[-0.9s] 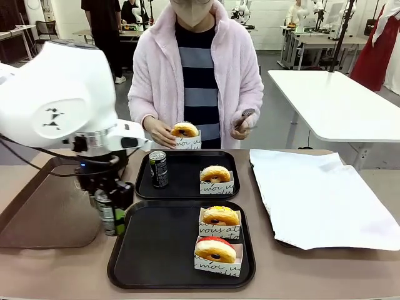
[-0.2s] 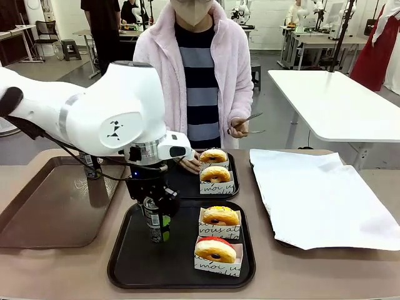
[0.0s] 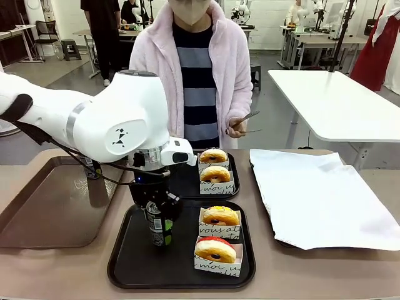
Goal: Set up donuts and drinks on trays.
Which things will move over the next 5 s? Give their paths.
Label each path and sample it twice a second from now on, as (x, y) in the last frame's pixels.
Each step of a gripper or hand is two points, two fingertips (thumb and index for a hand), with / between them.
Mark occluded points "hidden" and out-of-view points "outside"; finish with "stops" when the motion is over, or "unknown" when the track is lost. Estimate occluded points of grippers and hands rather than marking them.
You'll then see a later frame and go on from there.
hand on the right: (234, 124)/(240, 132) (224, 126)/(231, 133) (218, 124)/(224, 132) (215, 122)/(220, 131) (220, 122)/(225, 130) (227, 123)/(232, 130) stops
robot's left gripper: (167, 227)/(151, 218) (171, 230)/(148, 217) (173, 227)/(147, 213) (172, 222)/(146, 206) (166, 223)/(138, 208) (167, 222)/(139, 206) (167, 222)/(139, 206) (154, 210)/(124, 202) (71, 174)/(39, 181) (60, 173)/(26, 180) (61, 165)/(30, 176)

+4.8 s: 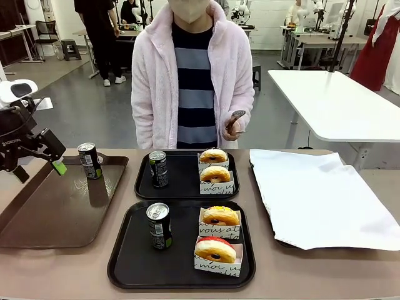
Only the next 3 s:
robot's left gripper: (61, 173)/(27, 180) (42, 145)/(27, 167) outside outside outside stops

